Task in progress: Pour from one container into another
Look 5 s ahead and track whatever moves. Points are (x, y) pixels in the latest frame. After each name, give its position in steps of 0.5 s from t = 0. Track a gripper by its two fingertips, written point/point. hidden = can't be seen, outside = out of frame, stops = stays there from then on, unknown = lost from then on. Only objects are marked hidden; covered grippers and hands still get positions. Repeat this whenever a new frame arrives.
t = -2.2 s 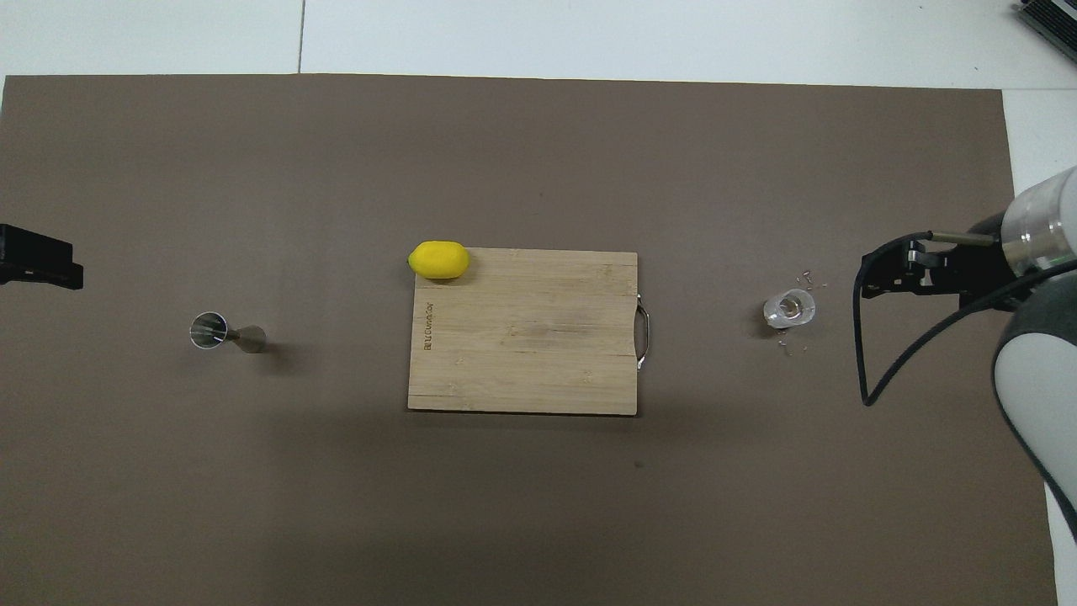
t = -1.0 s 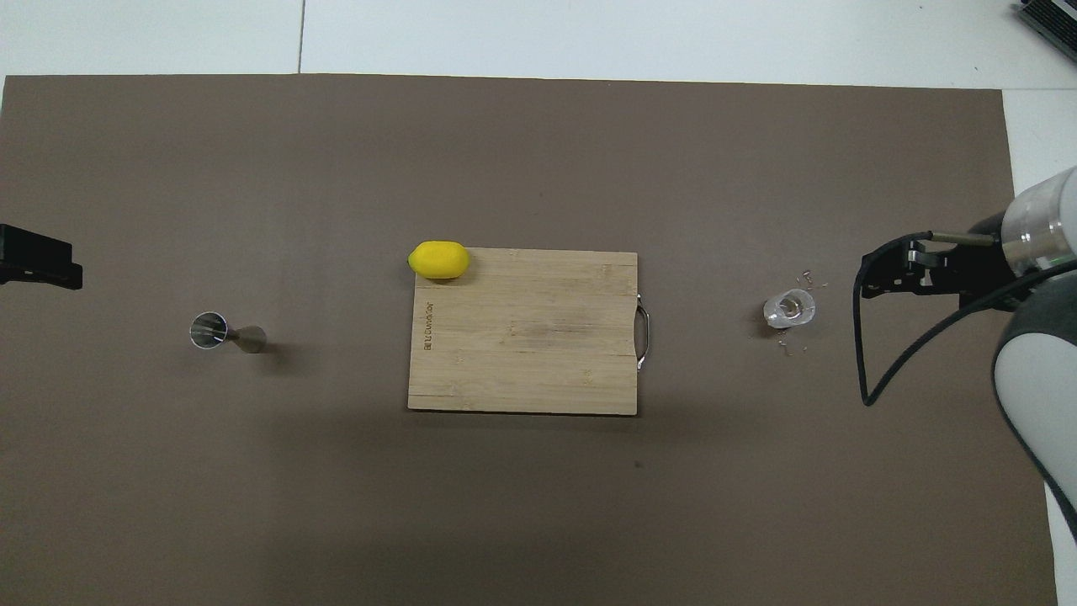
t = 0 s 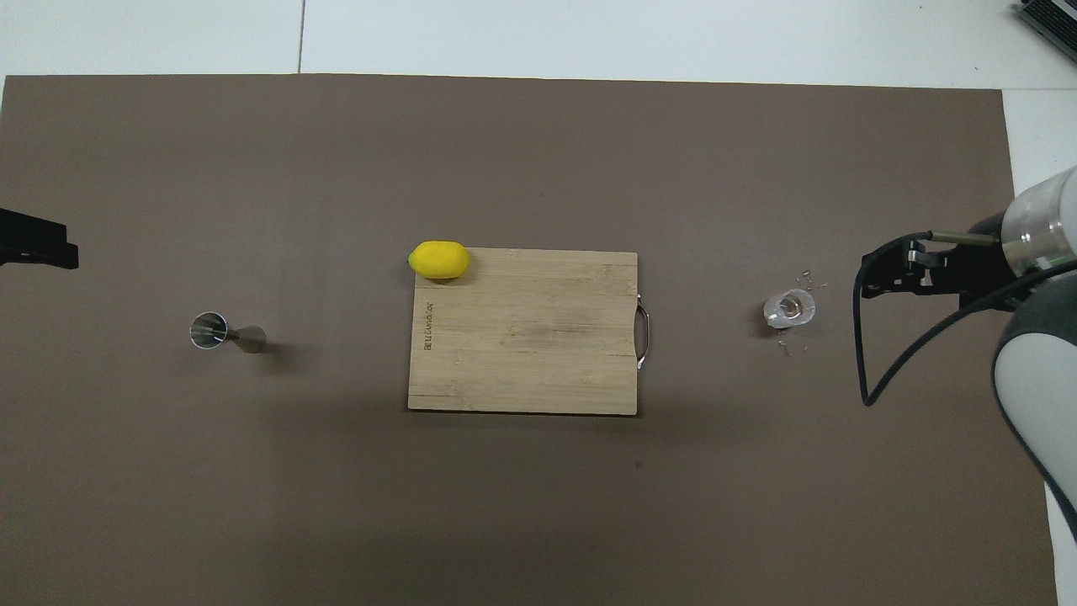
robot's left gripper: (63, 253)/outside (80, 235)/outside (100, 206)/(12, 219) (120, 172)/(36, 183) (107, 172)/(24, 180) (112, 151)/(29, 158) (204, 184)/(125, 182) (244, 220)/(166, 213) (213, 202)/(150, 201) (164, 221)/(127, 196) (145, 259)/(135, 211)

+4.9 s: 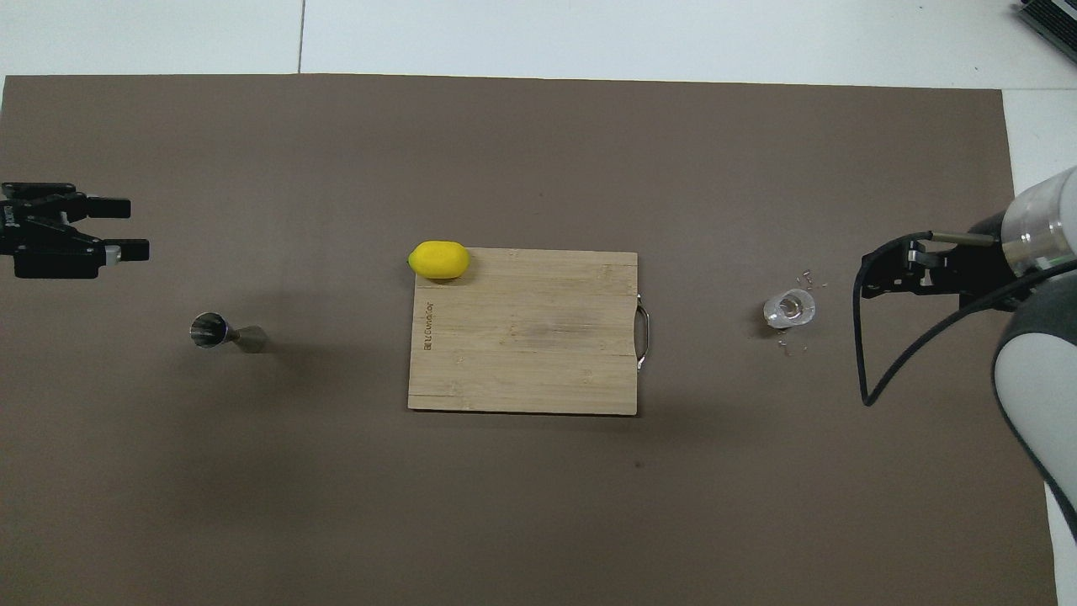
metal jigger: (226, 333) (226, 333) (226, 333) (226, 333) (226, 333) (226, 333) (226, 333) (226, 333) (226, 332) (243, 324) (308, 316)
robot's left gripper: (142, 246)/(125, 207) (161, 294)/(164, 237) (156, 346)/(164, 279) (185, 362)/(190, 297) (202, 367)/(206, 303) (209, 362)/(212, 307) (216, 359)/(215, 303) (215, 353)/(213, 307) (216, 344)/(215, 309) (223, 337)/(222, 302) (301, 327)/(303, 290)

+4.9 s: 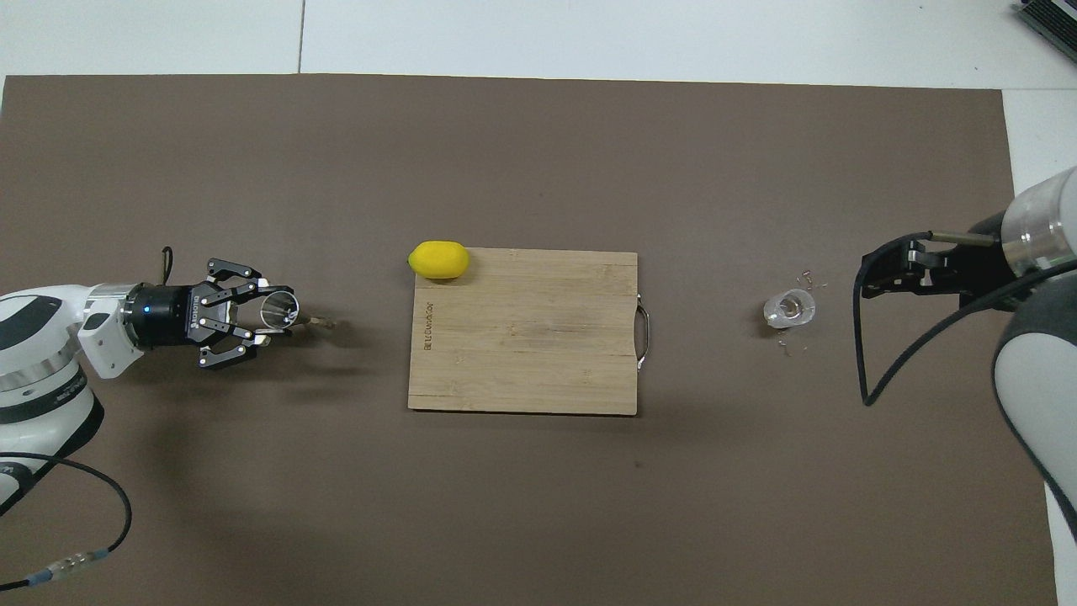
metal jigger: (294, 316) (377, 316) (463, 311) (541, 306) (572, 311) stops
robot's left gripper: (287, 328)/(289, 291) (373, 330)/(377, 293) (473, 323)/(472, 286) (555, 316)/(547, 281) (584, 322)/(573, 288) (585, 326)/(572, 286) (577, 346)/(556, 286) (538, 346)/(518, 286) (428, 351)/(417, 287) (309, 371)/(311, 304) (186, 357)/(204, 289)
robot's right gripper: (960, 301)/(869, 288) (960, 301)/(869, 288) (960, 301)/(869, 288) (960, 301)/(869, 288) (960, 301)/(869, 288) (960, 301)/(869, 288) (960, 301)/(869, 288) (960, 301)/(869, 288) (973, 301)/(882, 285) (972, 291)/(884, 274) (925, 273)/(854, 230)

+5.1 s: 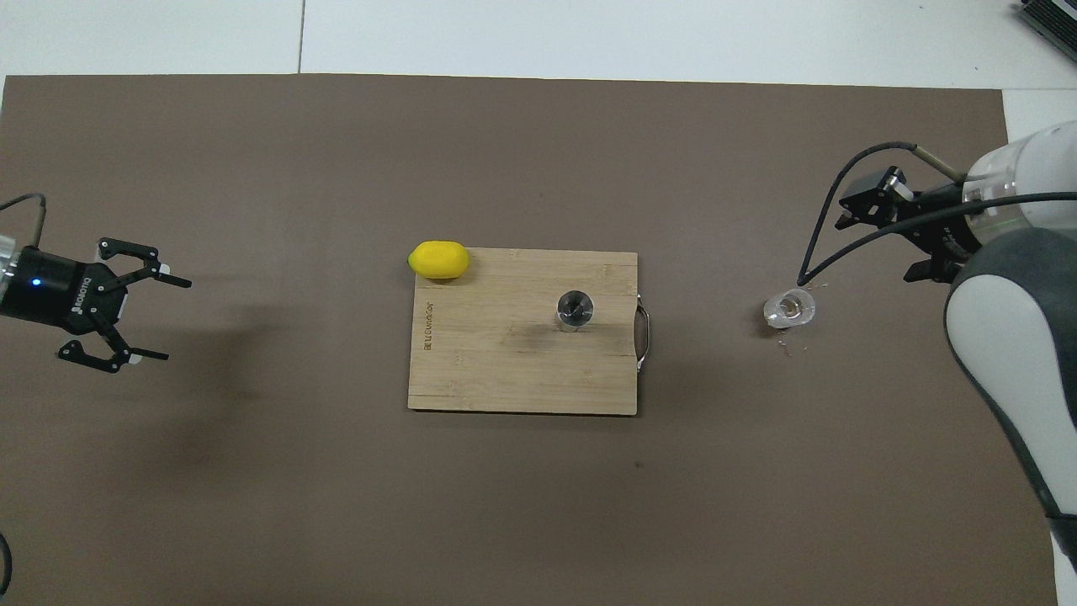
clear shot glass: (789, 308) (789, 308) (789, 308) (789, 308) (789, 308) (789, 308) (789, 308) (782, 305) (762, 298) (709, 289) (653, 285)
robot's left gripper: (164, 353)/(185, 285) (115, 328)/(130, 261) (130, 308)/(119, 242) (145, 276)/(88, 239) (139, 269)/(60, 244) (123, 251)/(38, 234) (139, 257)/(56, 240) (129, 246)/(39, 248) (120, 245)/(28, 248) (107, 245)/(15, 250) (77, 267)/outside
robot's right gripper: (907, 270)/(843, 222) (839, 277)/(806, 218) (842, 315)/(821, 257) (835, 330)/(822, 272) (819, 332)/(811, 275) (802, 330)/(797, 274) (794, 331)/(789, 279) (778, 320)/(776, 289) (767, 312)/(765, 280) (701, 307)/(700, 273) (650, 307)/(649, 272)

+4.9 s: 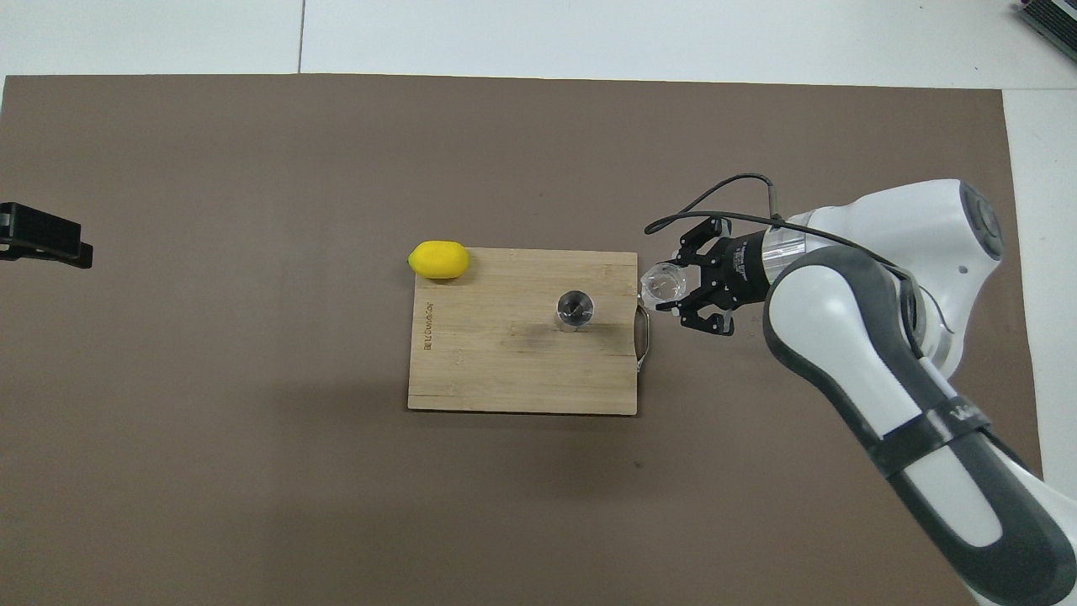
clear shot glass: (663, 284) (633, 284) (610, 279) (606, 289) hidden hidden hidden hidden hidden (599, 305) (617, 289)
robot's left gripper: (77, 256)/outside (91, 290)/outside (90, 278)/outside stops
robot's right gripper: (660, 305)/(659, 271) (636, 304)/(634, 269) (615, 293)/(611, 258) (620, 305)/(609, 271) (620, 306)/(605, 273) (617, 306)/(598, 274) (615, 306)/(596, 275) (610, 314)/(592, 282) (613, 314)/(599, 281) (613, 315)/(601, 280) (620, 308)/(612, 273)

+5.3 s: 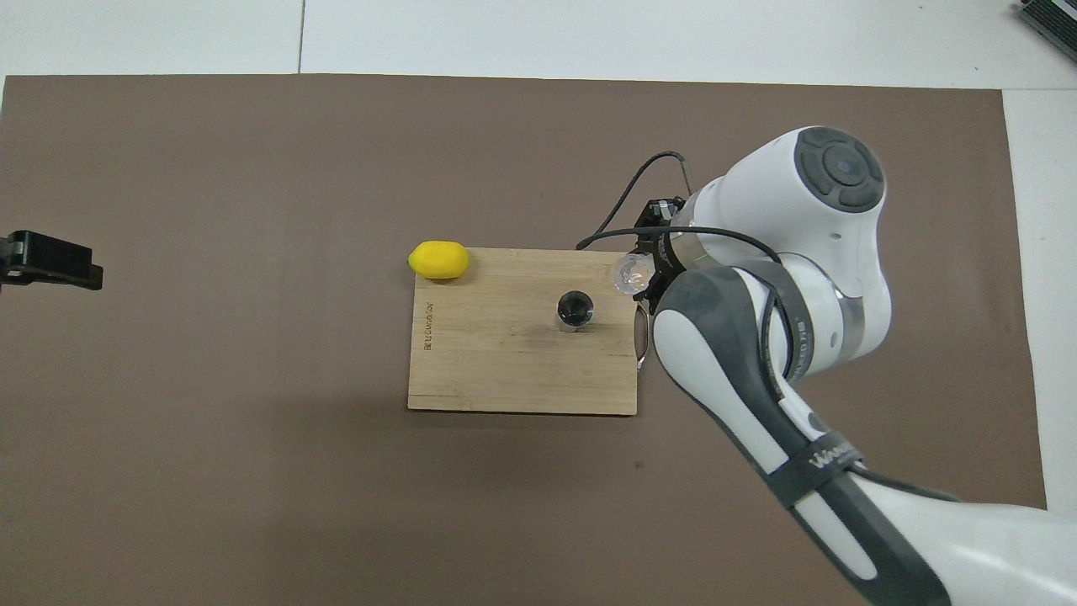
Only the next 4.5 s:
clear shot glass: (633, 274) (708, 248) (765, 255) (794, 264) (788, 278) (799, 290) (811, 298) stops
robot's right gripper: (639, 294)/(633, 259) (709, 268)/(705, 233) (761, 271)/(757, 239) (791, 280)/(787, 249) (786, 294)/(781, 264) (804, 312)/(799, 282) (825, 319)/(818, 261) (842, 308)/(833, 244) (837, 308)/(814, 242) (830, 305)/(779, 253)

